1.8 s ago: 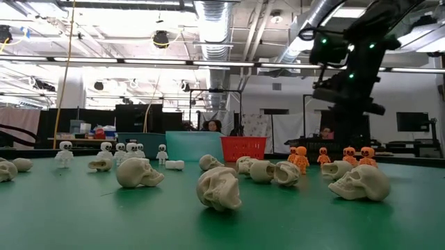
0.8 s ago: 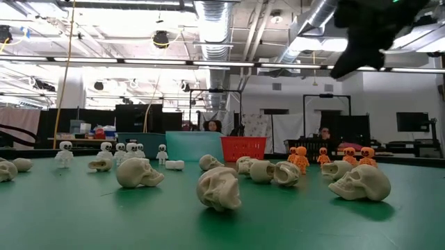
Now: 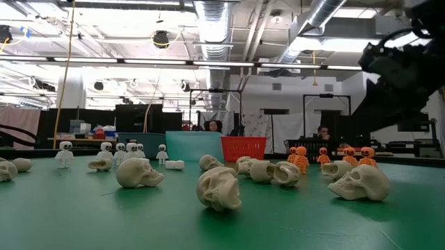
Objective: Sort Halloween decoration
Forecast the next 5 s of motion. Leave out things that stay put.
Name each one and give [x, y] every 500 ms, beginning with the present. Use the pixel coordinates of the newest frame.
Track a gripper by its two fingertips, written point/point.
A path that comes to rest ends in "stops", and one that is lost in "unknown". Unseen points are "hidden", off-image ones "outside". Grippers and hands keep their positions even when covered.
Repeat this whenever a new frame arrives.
orange skeleton figure: [347, 157] [347, 157] [347, 157] hidden hidden [315, 103] hidden hidden hidden hidden hidden
robot's left gripper: outside [128, 1]/outside stops
robot's right gripper: [346, 128]/[353, 132] [338, 134]/[346, 138] [338, 139]/[346, 144] [338, 162]/[347, 165] [325, 144]/[326, 144] [310, 103]/[311, 103] [304, 123]/[313, 126] [298, 96]/[301, 105] [311, 138]/[314, 138] [316, 167]/[321, 165] [318, 166]/[319, 165]

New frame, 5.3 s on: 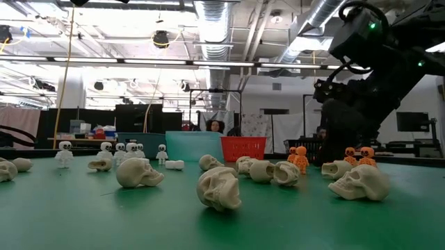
orange skeleton figure: hidden [300, 99] hidden [312, 133] hidden hidden hidden hidden hidden hidden hidden
robot's right gripper: [317, 163]/[318, 163] [297, 108]/[297, 108] [301, 106]/[302, 106] [308, 135]/[311, 136] [302, 129]/[311, 131] [289, 72]/[295, 78] [281, 80]/[284, 85] [276, 112]/[279, 114] [291, 142]/[295, 142] [290, 161]/[294, 159] [292, 167]/[294, 166]

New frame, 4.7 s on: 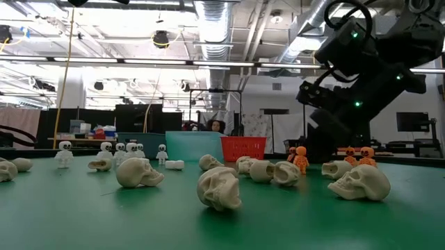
orange skeleton figure: [293, 158] [290, 146] [288, 129] [288, 98] [295, 97] hidden hidden hidden hidden hidden hidden
robot's right gripper: [291, 167]/[295, 165] [293, 166]/[293, 166] [287, 131]/[287, 131] [283, 96]/[283, 97] [296, 105]/[296, 105] [314, 126]/[314, 126] [312, 143]/[313, 144] [301, 132]/[310, 135] [287, 97]/[290, 102] [298, 123]/[297, 128] [298, 150]/[298, 152]

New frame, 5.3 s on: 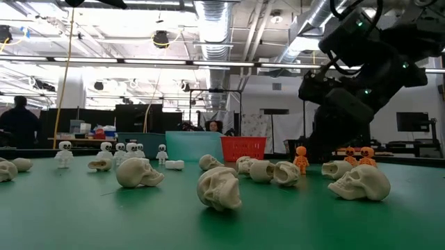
orange skeleton figure: hidden [296, 156] [284, 122] hidden hidden hidden hidden hidden hidden hidden hidden
orange skeleton figure: [350, 159] [350, 159] [350, 159] [350, 159] [350, 159] [350, 159] [350, 159] [352, 161] [354, 165] [335, 151] [311, 126]
robot's right gripper: [297, 164]/[297, 165] [294, 163]/[294, 163] [276, 122]/[277, 123] [296, 110]/[296, 111] [310, 135]/[316, 136] [288, 107]/[295, 111] [310, 128]/[312, 130] [337, 166]/[338, 163] [340, 177]/[341, 174] [333, 158]/[333, 158] [303, 118]/[304, 118]

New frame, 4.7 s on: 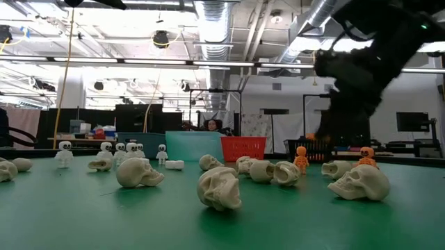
orange skeleton figure: [316, 138] [307, 118] hidden hidden hidden hidden hidden hidden hidden hidden hidden
orange skeleton figure: [370, 160] [370, 160] [370, 160] [370, 160] [370, 160] [370, 160] [367, 162] [348, 153] [307, 114] [317, 132] hidden
robot's right gripper: [317, 135]/[317, 136] [307, 120]/[307, 121] [307, 125]/[316, 126] [297, 105]/[298, 112] [359, 118]/[348, 123] [372, 153]/[356, 154] [374, 181]/[363, 179] [351, 157]/[350, 157] [306, 117]/[306, 117] [311, 129]/[316, 130] [293, 111]/[296, 118]

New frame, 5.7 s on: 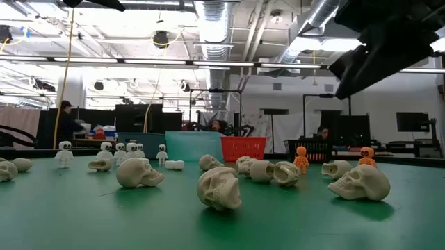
robot's right gripper: [356, 87]/[339, 96] [374, 153]/[355, 155] [369, 177]/[360, 176] [325, 129]/[324, 130] [296, 113]/[298, 114] [299, 126]/[307, 127] [286, 96]/[284, 105] [307, 85]/[298, 94] [302, 137]/[293, 141] [307, 169]/[301, 169] [302, 168]/[301, 169]

